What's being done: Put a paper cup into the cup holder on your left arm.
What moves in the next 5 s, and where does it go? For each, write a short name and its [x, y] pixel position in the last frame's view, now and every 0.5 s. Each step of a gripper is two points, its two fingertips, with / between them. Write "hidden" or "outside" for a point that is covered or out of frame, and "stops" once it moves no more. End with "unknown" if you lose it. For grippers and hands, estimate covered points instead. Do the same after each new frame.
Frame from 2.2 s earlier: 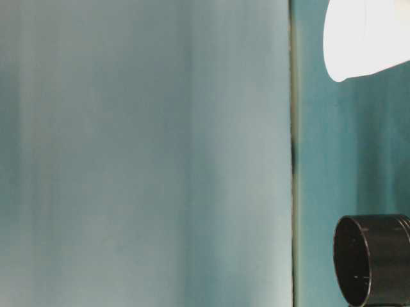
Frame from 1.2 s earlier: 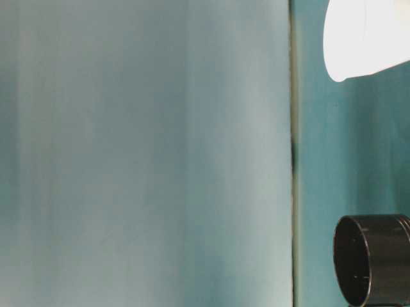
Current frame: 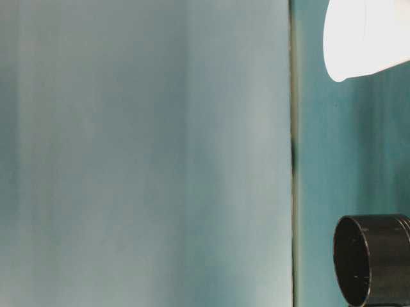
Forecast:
black cup holder with handle: [381, 260] [381, 260] [381, 260] [381, 260] [381, 260] [381, 260] [381, 260] [380, 259] [379, 257] [380, 257] [372, 231]

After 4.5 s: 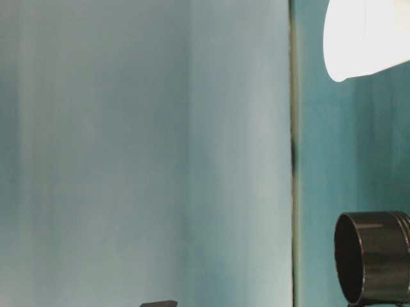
black cup holder with handle: [381, 257] [372, 232] [358, 204] [351, 158] [359, 142] [366, 140] [372, 139] [377, 138] stops
right gripper (lower in image): outside outside [336, 250]/[325, 246] [330, 203]/[321, 201] [342, 188]/[332, 186] [352, 185]/[342, 184] [362, 184]/[350, 183] [371, 183]/[359, 182] [377, 182]/[362, 181] [382, 182]/[366, 180] [383, 186]/[367, 184]

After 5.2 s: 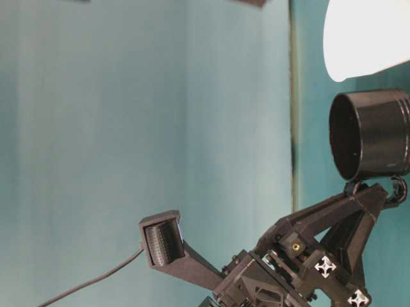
white paper cup: [369, 35] [369, 35] [369, 35] [369, 35] [369, 37] [365, 37] [356, 35] [356, 33] [342, 35] [286, 65] [257, 112]
left gripper (upper in image): [264, 3]/[250, 0] [307, 17]/[291, 19] [350, 31]/[332, 38] [349, 37]/[335, 43] [342, 46]/[336, 48] [331, 45]/[329, 46] [319, 41]/[317, 42] [319, 38]/[318, 39] [304, 41]/[302, 41] [249, 69]/[247, 68] [222, 110]/[220, 109]
right gripper (lower in image): [383, 187]/[367, 185] [382, 187]/[367, 185] [382, 186]/[366, 185] [382, 186]/[366, 184] [379, 183]/[363, 181] [377, 182]/[362, 180] [377, 183]/[362, 181] [377, 183]/[362, 181] [385, 182]/[358, 182] [385, 189]/[347, 190] [366, 213]/[335, 209]

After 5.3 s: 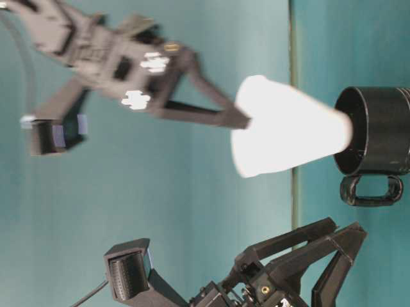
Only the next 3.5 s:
white paper cup: [286, 127] [328, 124] [338, 127] [346, 127] stops
left gripper (upper in image): [249, 123]/[247, 122] [293, 119]/[291, 118] [304, 123]/[302, 122] [312, 122]/[310, 121] [312, 121]/[310, 120] [312, 131]/[306, 115] [310, 135]/[304, 114] [293, 131]/[289, 114]

